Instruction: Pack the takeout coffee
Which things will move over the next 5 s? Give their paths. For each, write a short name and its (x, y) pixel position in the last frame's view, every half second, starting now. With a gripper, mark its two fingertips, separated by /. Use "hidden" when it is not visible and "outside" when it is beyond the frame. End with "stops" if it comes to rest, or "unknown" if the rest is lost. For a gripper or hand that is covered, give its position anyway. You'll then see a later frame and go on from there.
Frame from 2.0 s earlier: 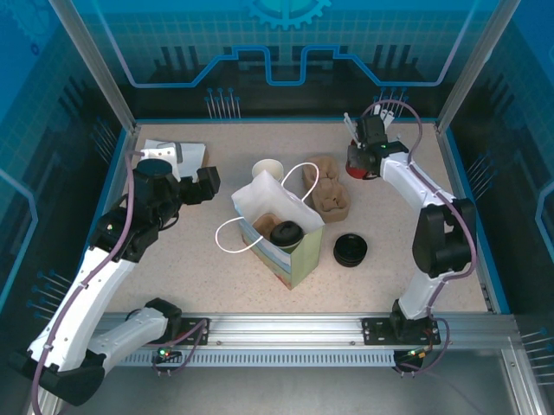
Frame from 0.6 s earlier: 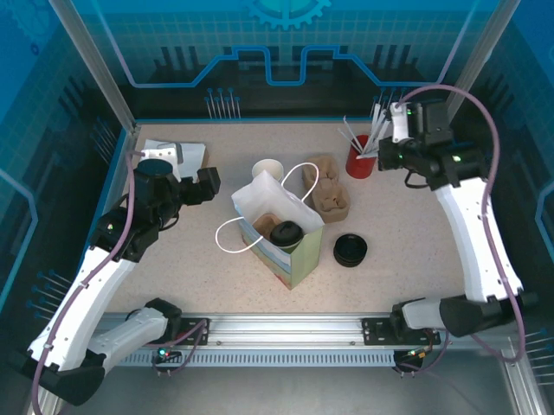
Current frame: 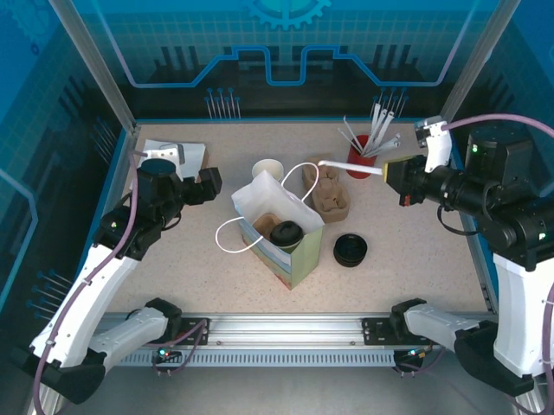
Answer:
white paper-wrapped straw: (360, 169) (308, 195) (276, 199) hidden hidden hidden hidden hidden hidden hidden hidden
robot's left gripper: (178, 177)/(212, 172) (178, 178)/(212, 173) (177, 179)/(212, 174) (177, 181)/(212, 176) (171, 174)/(205, 166) (164, 177)/(192, 171) (175, 181)/(194, 182) (180, 183)/(196, 185) (180, 184)/(193, 186) (182, 184)/(188, 185) (186, 183)/(186, 183)
robot's right gripper: (384, 165)/(385, 165) (326, 185)/(326, 185) (286, 185)/(287, 185) (279, 178)/(290, 168) (326, 171)/(345, 156) (342, 188)/(371, 171) (346, 195)/(377, 179) stops

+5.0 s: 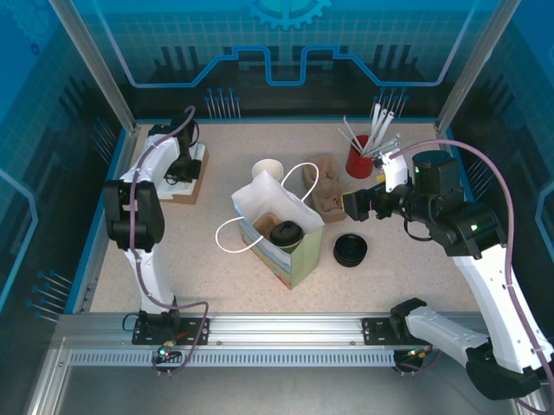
white paper napkin: (171, 166) (179, 159) (214, 144) (227, 147) (230, 142) (219, 144) (216, 145) (237, 139) (269, 165) (277, 190) (276, 206)
robot's left gripper: (185, 181)/(185, 181) (170, 144)/(170, 144) (197, 109)/(197, 109) (210, 101)/(210, 101) (218, 99)/(219, 99) (225, 99)/(225, 99) (226, 100)/(227, 100) (184, 109)/(207, 120) (189, 170)/(210, 172) (221, 190)/(238, 188) (231, 197)/(244, 194)
robot's right gripper: (346, 195)/(376, 180) (334, 189)/(360, 167) (286, 180)/(300, 137) (247, 135)/(262, 93) (221, 138)/(235, 104) (211, 132)/(224, 99) (216, 122)/(216, 122) (243, 110)/(244, 110) (303, 132)/(303, 132) (295, 167)/(296, 167) (289, 183)/(290, 183)

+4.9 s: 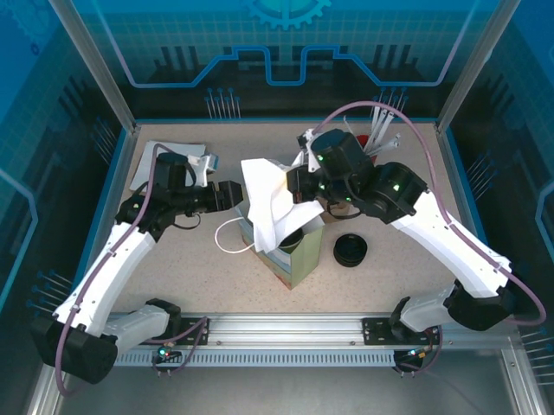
white paper napkin: (277, 202) (271, 219) (271, 229) (277, 232) (278, 230) (278, 227) (276, 223) stops
robot's left gripper: (230, 195)/(244, 193) (234, 198)/(243, 196) (234, 198)/(243, 196) (234, 198)/(242, 197) (234, 198)/(242, 197) (234, 199)/(243, 196) (233, 195)/(244, 193) (227, 188)/(243, 185) (220, 190)/(239, 187) (213, 189)/(234, 186) (196, 185)/(225, 181)
robot's right gripper: (290, 179)/(291, 179) (282, 198)/(282, 198) (280, 215)/(280, 214) (288, 220)/(289, 219) (293, 214)/(295, 212) (290, 217)/(296, 210) (277, 210)/(294, 196) (274, 211)/(287, 201) (271, 211)/(280, 204) (272, 213)/(281, 205) (294, 192)/(308, 183)

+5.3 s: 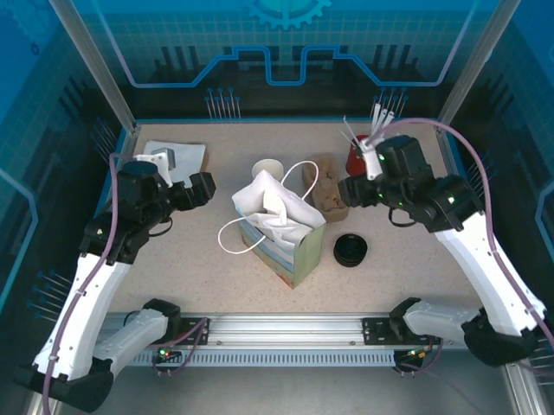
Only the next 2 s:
robot's left gripper: (177, 185)/(209, 178) (158, 197)/(191, 190) (166, 201)/(198, 198) (177, 195)/(207, 194) (187, 199)/(215, 201)
robot's right gripper: (344, 186)/(369, 177) (387, 205)/(422, 206) (376, 203)/(407, 206) (362, 194)/(390, 191) (358, 193)/(387, 189)

